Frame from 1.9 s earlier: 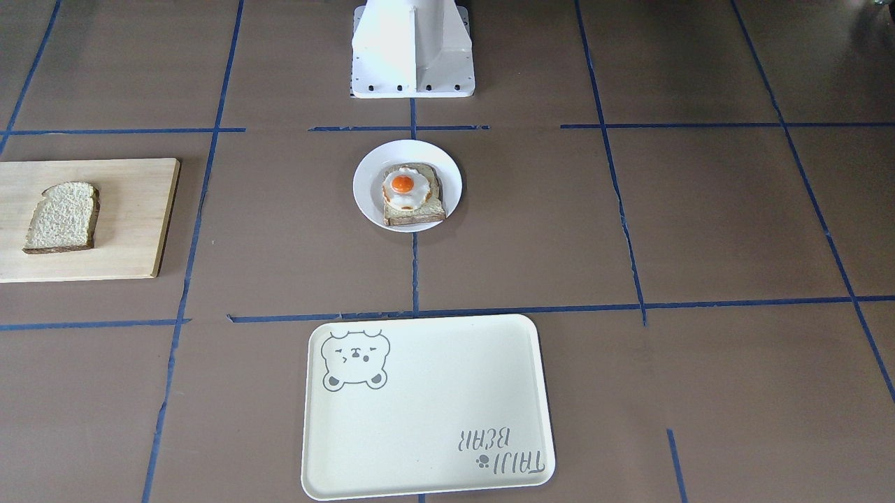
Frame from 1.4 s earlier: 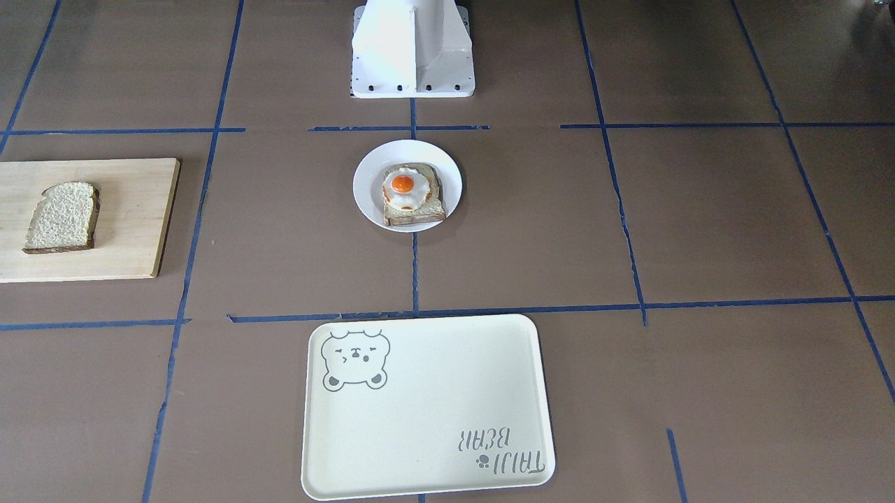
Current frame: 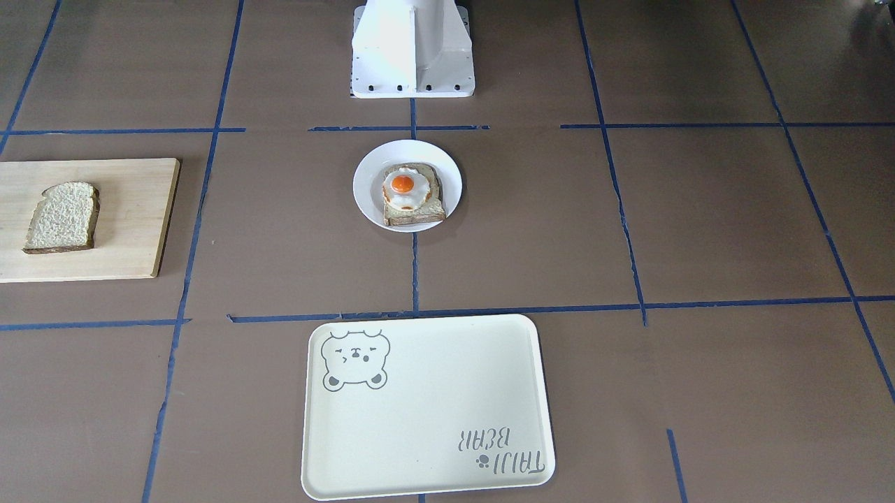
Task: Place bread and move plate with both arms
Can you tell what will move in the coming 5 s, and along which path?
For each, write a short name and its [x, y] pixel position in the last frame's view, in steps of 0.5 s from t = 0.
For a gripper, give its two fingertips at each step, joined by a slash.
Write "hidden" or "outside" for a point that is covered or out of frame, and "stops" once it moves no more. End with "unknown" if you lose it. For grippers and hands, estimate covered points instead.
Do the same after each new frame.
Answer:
robot's right gripper: outside outside outside outside [26, 222]/outside [41, 224]/[9, 226] [48, 223]/[23, 224] [44, 220]/[21, 221] [45, 219]/[23, 220] [51, 219]/[29, 220] [46, 220]/[34, 221]

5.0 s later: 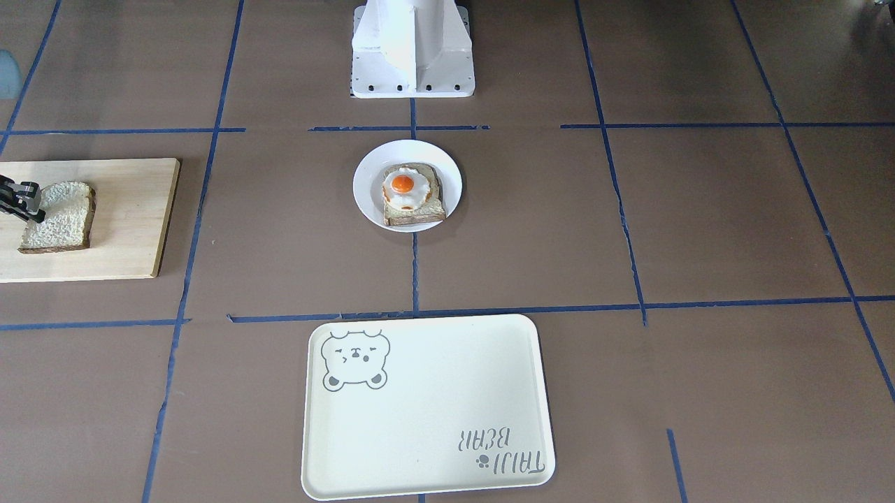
plain bread slice: [59, 217] [58, 218] [62, 217] [100, 212] [239, 194] [377, 175] [413, 174] [411, 178] stops
robot's right gripper: [47, 220]/[34, 221] [39, 222]/[37, 222] [44, 215]/[41, 215] [58, 198]/[57, 198] [210, 196]/[208, 197] [368, 168]/[367, 168] [399, 158]/[397, 159] [390, 166]/[388, 167] [383, 171]/[381, 172] [391, 168]/[371, 173] [376, 171]/[332, 178]

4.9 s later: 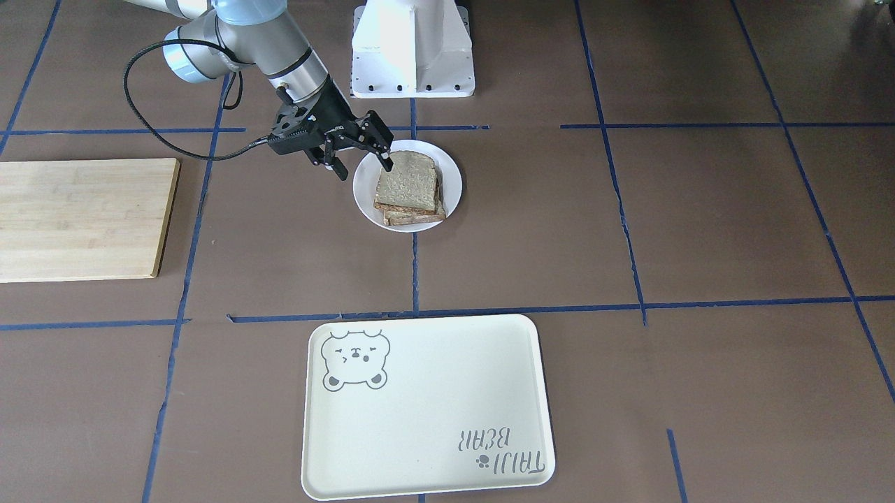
robot's left gripper: outside outside/[889, 195] [800, 220]/[762, 213] [691, 217]/[660, 213] [597, 200]/[573, 197] [526, 183]/[506, 180] [481, 168]/[462, 165] [463, 168]/[450, 166] [457, 179]/[443, 178] [454, 179]/[440, 178] [449, 180]/[437, 179]
robot's right gripper: [386, 166]/[346, 175] [330, 186]/[279, 190] [225, 204]/[165, 210] [100, 206]/[34, 219] [24, 200]/outside outside outside outside stops

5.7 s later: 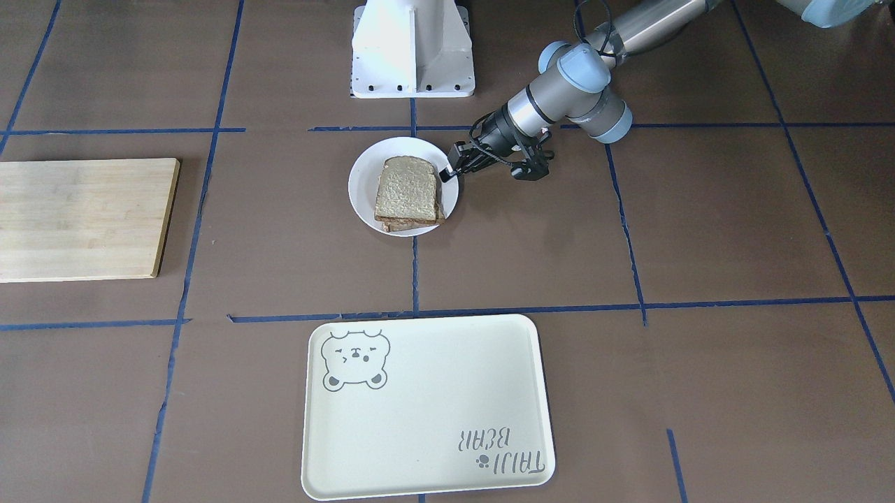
plain bread slice: [407, 190] [399, 185] [391, 180] [389, 210] [393, 272] [405, 324] [424, 403] [430, 403] stops
white round plate: [403, 186] [397, 180] [392, 175] [386, 204] [383, 265] [396, 315] [417, 392] [424, 393] stops
bread slice with egg topping: [410, 197] [403, 192] [396, 187] [394, 217] [399, 279] [413, 330] [430, 406] [435, 408] stops
robot's left gripper: [443, 178]/[437, 178] [434, 166]/[432, 165] [425, 156]/[423, 155] [413, 163]/[412, 163] [421, 233]/[420, 233] [434, 322]/[433, 322] [441, 349]/[440, 350] [452, 356]/[449, 359] [529, 332]/[511, 347] [705, 304]/[682, 314] outside/[865, 297]

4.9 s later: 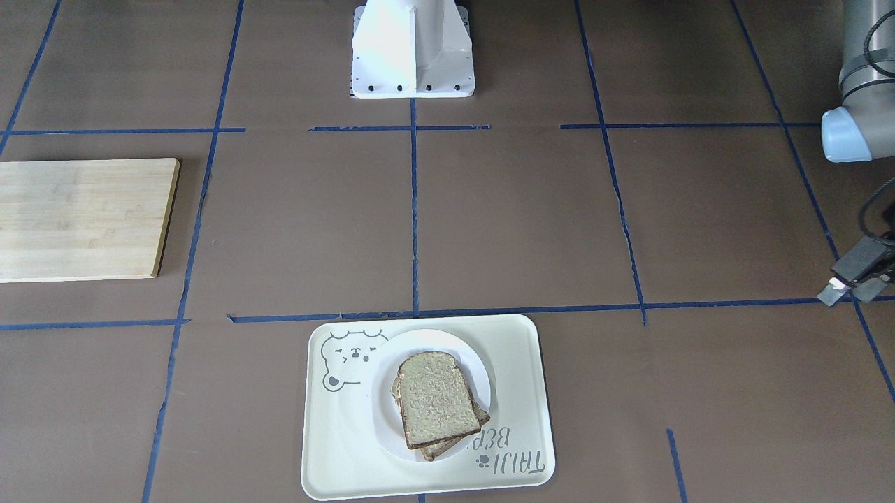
robot's left gripper: [848, 295]/[817, 298] outside outside outside outside outside outside outside stops

